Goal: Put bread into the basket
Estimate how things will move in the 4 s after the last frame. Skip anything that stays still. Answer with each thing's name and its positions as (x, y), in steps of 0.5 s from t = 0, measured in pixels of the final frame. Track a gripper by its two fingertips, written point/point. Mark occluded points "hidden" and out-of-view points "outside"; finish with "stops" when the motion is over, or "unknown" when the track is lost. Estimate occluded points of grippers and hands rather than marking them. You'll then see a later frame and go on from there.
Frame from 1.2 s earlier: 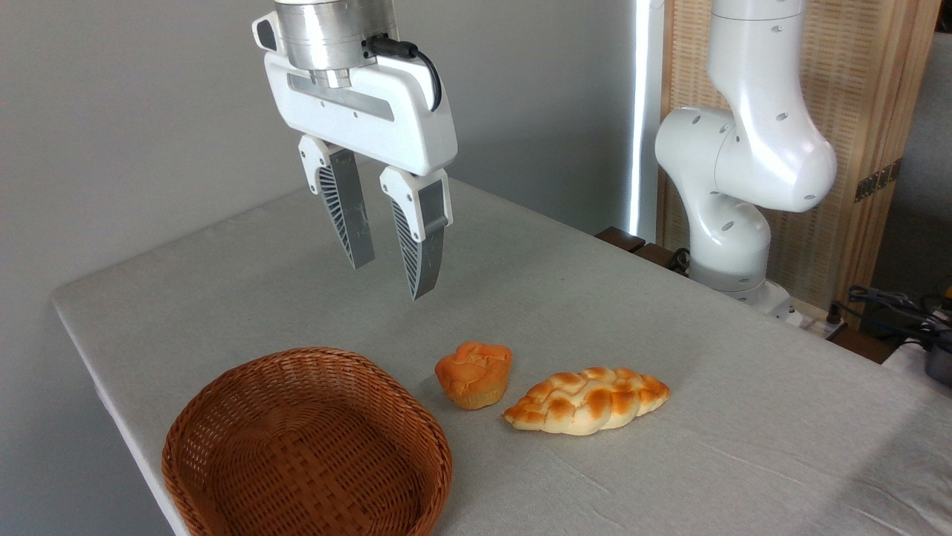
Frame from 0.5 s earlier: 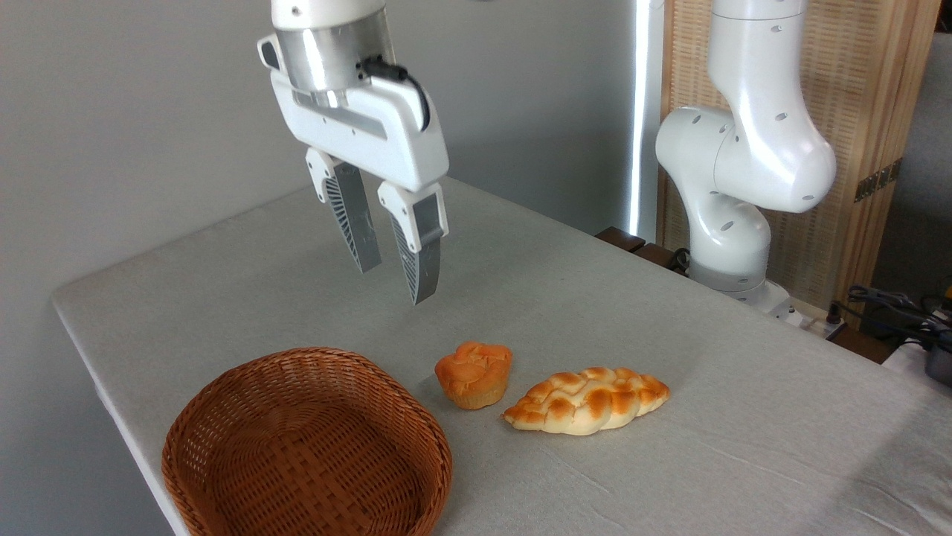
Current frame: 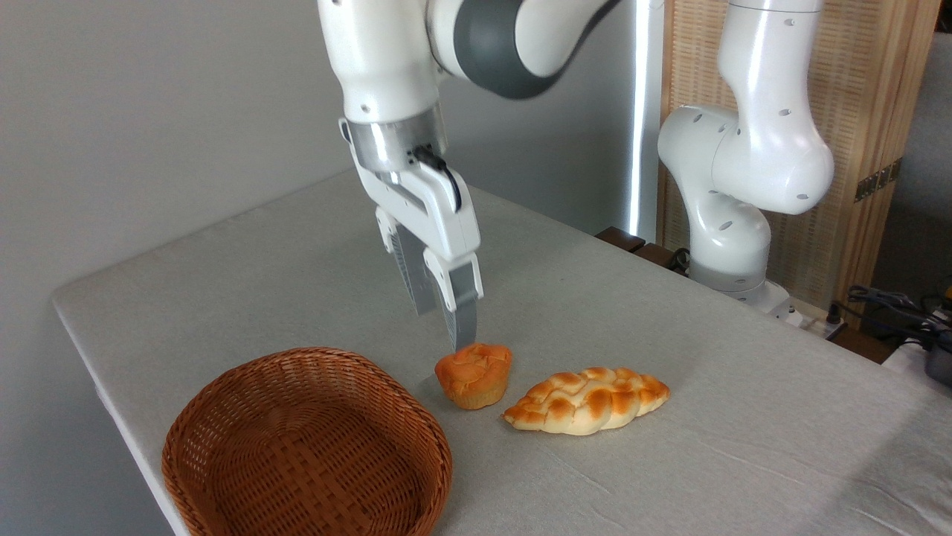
orange muffin-shaped bread roll: (474, 374) (474, 374) (456, 351) (424, 314) (393, 277) (305, 366) (271, 412) (273, 429) (275, 442)
white gripper with gray fingers: (427, 313)/(464, 348) (455, 345)/(485, 376) (448, 335)/(474, 361) (420, 299)/(441, 317) (391, 262)/(408, 272) (305, 350)/(319, 364) (292, 352)/(313, 374) (326, 296)/(362, 329) (354, 252)/(402, 293)

